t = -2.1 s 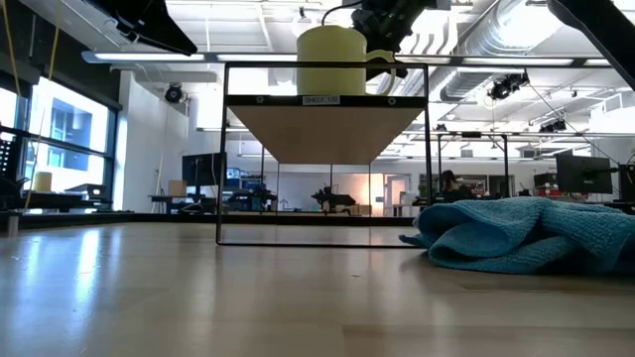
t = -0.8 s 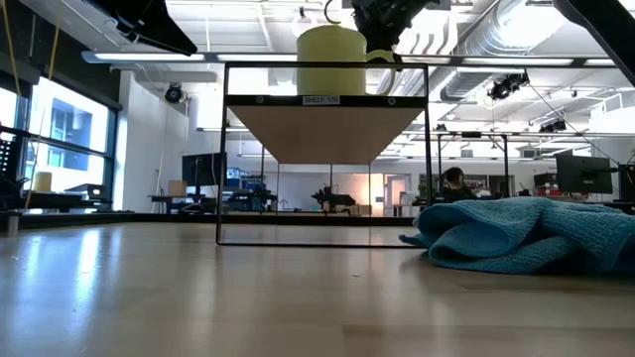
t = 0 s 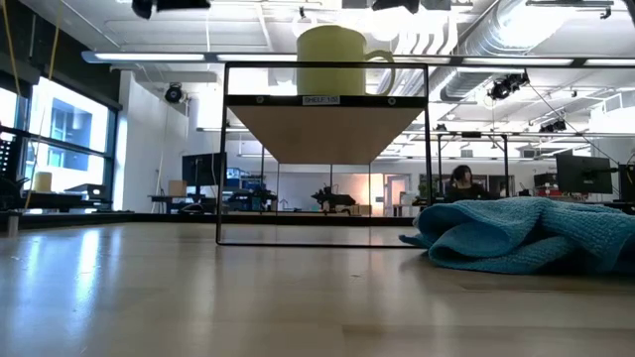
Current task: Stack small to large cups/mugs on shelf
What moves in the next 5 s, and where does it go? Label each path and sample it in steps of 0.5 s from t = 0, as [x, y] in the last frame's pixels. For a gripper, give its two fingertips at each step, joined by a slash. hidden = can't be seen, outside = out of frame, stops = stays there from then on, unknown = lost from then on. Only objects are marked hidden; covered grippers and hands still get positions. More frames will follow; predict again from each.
robot's left gripper: [209, 6]/outside outside outside outside outside outside outside outside outside outside outside
robot's right gripper: [370, 1]/[372, 11] outside outside outside outside outside outside outside outside outside outside/[460, 6]

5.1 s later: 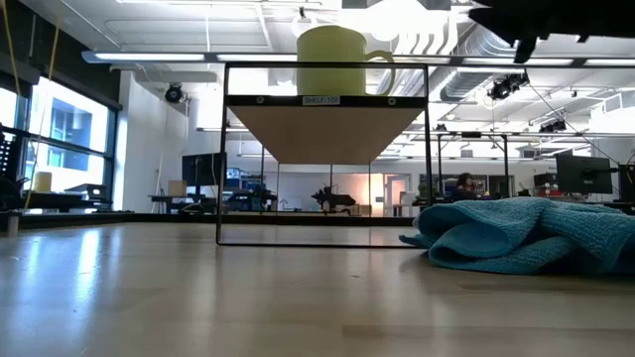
robot's left gripper: outside outside outside outside outside outside outside outside [170, 1]/outside [166, 17]/outside [169, 32]/[155, 12]
robot's right gripper: outside/[467, 11] [495, 15]/[489, 29] [503, 48]/[496, 60] [501, 41]/[493, 54] [497, 10]/[492, 26] [492, 19]/[486, 35] [490, 33]/[483, 47] [488, 52]/[481, 65] [488, 68]/[481, 81] [490, 97]/[484, 109] [496, 121]/[490, 132]

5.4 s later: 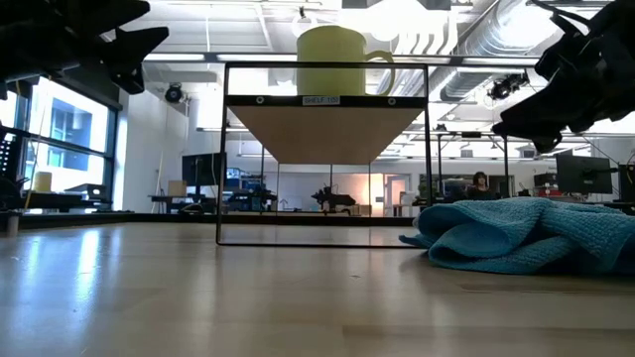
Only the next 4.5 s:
robot's left gripper: [166, 29]/[149, 8] [163, 23]/[143, 1] [165, 76]/[147, 55] [155, 97]/[134, 76] [153, 113]/[132, 94] stops
robot's right gripper: [498, 121]/[491, 132] [512, 114]/[501, 125] [521, 120]/[507, 130] stops

